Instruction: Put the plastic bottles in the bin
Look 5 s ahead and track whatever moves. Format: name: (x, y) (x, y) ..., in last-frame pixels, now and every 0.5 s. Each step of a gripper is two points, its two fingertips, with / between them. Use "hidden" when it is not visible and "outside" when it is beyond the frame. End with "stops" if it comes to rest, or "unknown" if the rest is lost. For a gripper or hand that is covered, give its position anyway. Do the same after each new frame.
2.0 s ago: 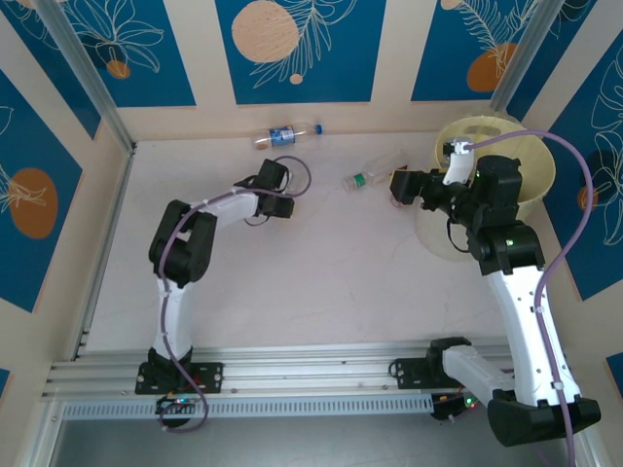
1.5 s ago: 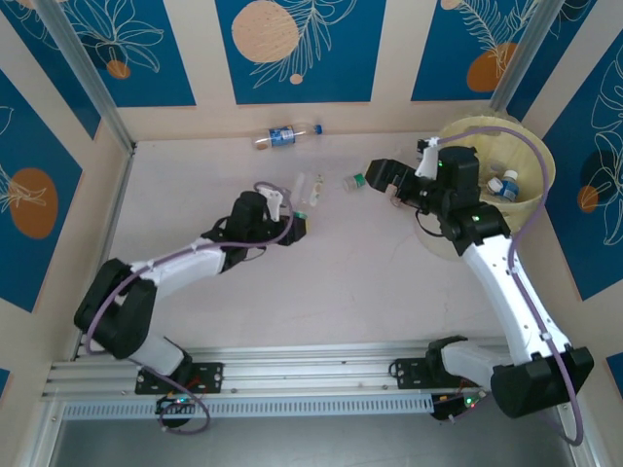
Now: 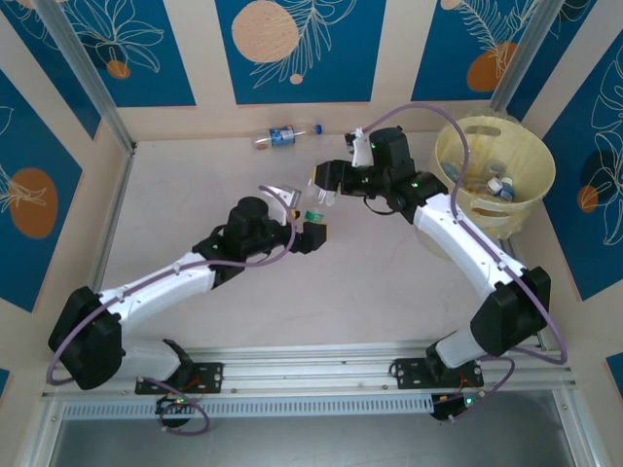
clear green-banded bottle: (319, 198) (385, 169) (470, 143) (503, 137) (499, 134) (498, 126) (513, 126) (505, 157) (505, 162) (495, 160) (491, 166)
robot's left gripper: (301, 215)/(327, 227) (265, 216)/(298, 218) (237, 229)/(268, 219) (232, 231)/(263, 219) (230, 236)/(260, 223) (228, 239)/(258, 226) (225, 241)/(255, 227) stops
robot's right gripper: (315, 175)/(330, 177) (378, 153)/(394, 155) (479, 114)/(498, 123) (515, 126)/(531, 140) (487, 132)/(506, 148) (481, 125)/(498, 139) (506, 124)/(523, 137) (492, 135)/(527, 153) (508, 131)/(542, 152) (464, 131)/(498, 142) (473, 110)/(512, 120)

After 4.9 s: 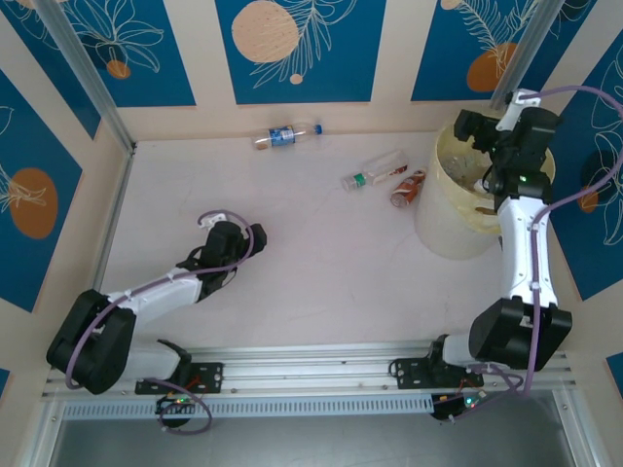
small brown bottle: (408, 189) (408, 189) hidden hidden (408, 189) (409, 188) hidden hidden hidden (458, 166) (457, 163)
robot's left gripper: (228, 244)/(256, 230) (232, 244)/(260, 231) (255, 236)/(283, 226) (251, 238)/(279, 228) (246, 239)/(275, 228) (244, 238)/(273, 227) (243, 240)/(271, 230) (246, 238)/(274, 228) stops
robot's right gripper: (468, 114)/(508, 123) (463, 123)/(497, 138) (387, 133)/(422, 139) (366, 191)/(398, 199) (386, 192)/(411, 204) (395, 191)/(410, 198) (379, 180)/(396, 186) (416, 157)/(434, 160) (472, 157)/(485, 166) (461, 154)/(485, 172) (456, 150)/(484, 168)

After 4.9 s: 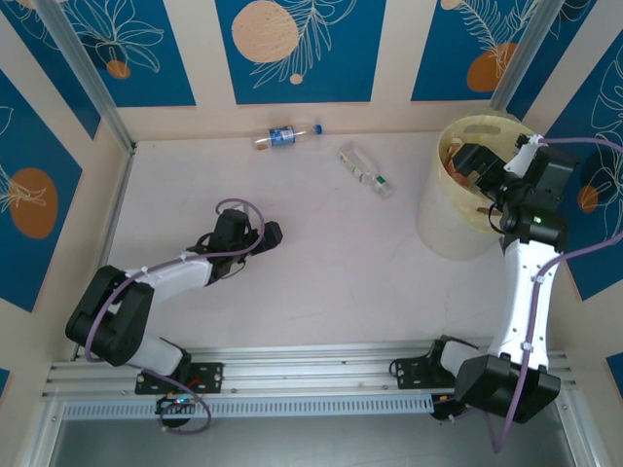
clear green-banded bottle: (365, 169) (365, 169) (365, 169) (365, 169) (365, 169) (363, 170) (360, 168) (375, 152) (437, 128) (495, 125) (514, 142)
robot's left gripper: (248, 241)/(275, 231) (250, 212)/(280, 203) (237, 239)/(266, 227) (225, 241)/(253, 225) (221, 241)/(249, 225) (222, 243)/(249, 227) (230, 243)/(256, 227) (236, 241)/(261, 226) (253, 231)/(276, 220) (262, 223)/(284, 220) (262, 225)/(284, 222)
robot's right gripper: (461, 151)/(488, 172) (398, 159)/(427, 159) (334, 189)/(366, 179) (334, 179)/(364, 170) (347, 166)/(376, 158) (346, 172)/(365, 166) (344, 168)/(360, 163) (347, 153)/(365, 147) (422, 118)/(444, 115) (504, 102)/(529, 107) (503, 124)/(529, 128)

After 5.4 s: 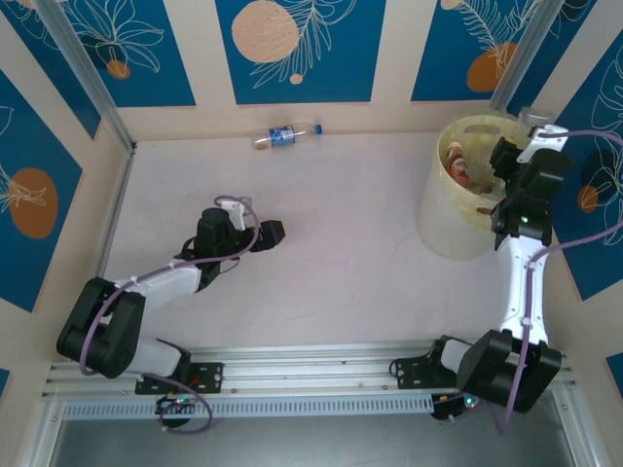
clear green-banded bottle: (521, 156) (518, 164) (512, 169) stops
blue-capped Pepsi bottle: (286, 136) (286, 136) (286, 136) (286, 136) (286, 136) (286, 136) (286, 136) (289, 137) (294, 144) (297, 151) (300, 153)
robot's left gripper: (261, 229)/(284, 226) (261, 233)/(284, 230) (261, 233)/(284, 230) (250, 213)/(277, 206) (237, 177)/(264, 164) (243, 158)/(264, 141) (244, 143)/(262, 125) (254, 146)/(272, 130) (260, 161)/(281, 151) (256, 137)/(284, 138) (269, 150)/(294, 154)
robot's right gripper: (510, 140)/(536, 148) (514, 145)/(543, 158) (504, 145)/(542, 165) (472, 126)/(510, 139) (360, 171)/(388, 163) (323, 186)/(351, 176) (324, 180)/(355, 170) (320, 180)/(350, 171) (319, 181)/(349, 173) (319, 182)/(348, 173) (328, 176)/(355, 185)

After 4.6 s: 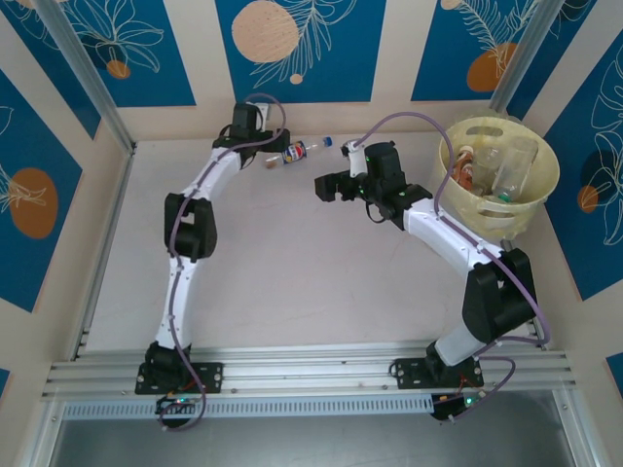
small brown bottle: (463, 169) (463, 169) (463, 169) (465, 171) (469, 176) (471, 180) stops
blue-capped Pepsi bottle: (297, 152) (301, 153) (305, 155) (307, 155) (303, 154) (297, 160) (295, 165) (315, 162) (374, 151) (485, 135) (526, 144)
robot's left gripper: (256, 136)/(284, 137) (270, 152)/(295, 155) (275, 164)/(296, 174) (282, 170)/(295, 177) (279, 162)/(294, 166) (280, 185)/(292, 184) (283, 197)/(292, 195) (280, 200)/(293, 199) (252, 197)/(273, 198) (219, 210)/(247, 205) (217, 211)/(245, 205)
robot's right gripper: (319, 182)/(348, 173) (328, 175)/(354, 187) (317, 166)/(334, 190) (320, 163)/(336, 188) (320, 160)/(337, 183) (306, 151)/(320, 168) (282, 154)/(293, 161) (285, 158)/(294, 160) (334, 150)/(349, 147) (456, 125)/(480, 129) (519, 127)/(540, 141)

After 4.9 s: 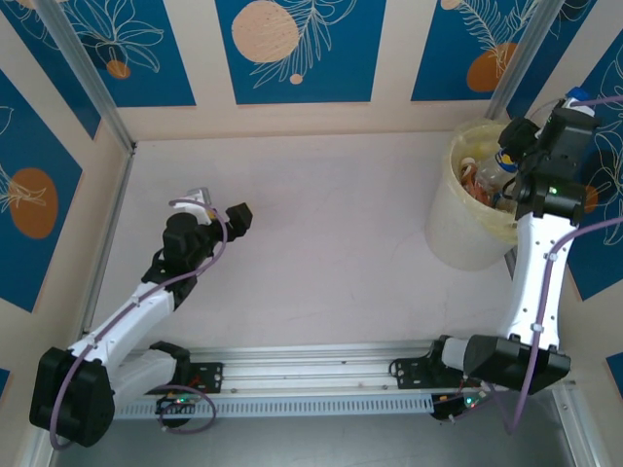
blue-capped Pepsi bottle: (530, 142) (501, 155) (494, 161) (494, 162) (494, 167) (494, 174) stops
robot's left gripper: (217, 211)/(245, 205) (221, 214)/(249, 207) (220, 213)/(249, 206) (220, 213)/(248, 206) (220, 214)/(249, 207) (220, 215)/(249, 207) (219, 215)/(247, 206) (216, 219)/(244, 210) (207, 218)/(236, 208) (145, 227)/(180, 209) (147, 253)/(180, 238)
robot's right gripper: (519, 127)/(540, 141) (492, 148)/(521, 148) (473, 137)/(519, 137) (468, 150)/(509, 155) (485, 158)/(507, 155) (478, 169)/(513, 157) (489, 149)/(519, 153) (487, 162)/(495, 164) (455, 153)/(469, 154) (369, 207)/(396, 192) (378, 231)/(408, 223)

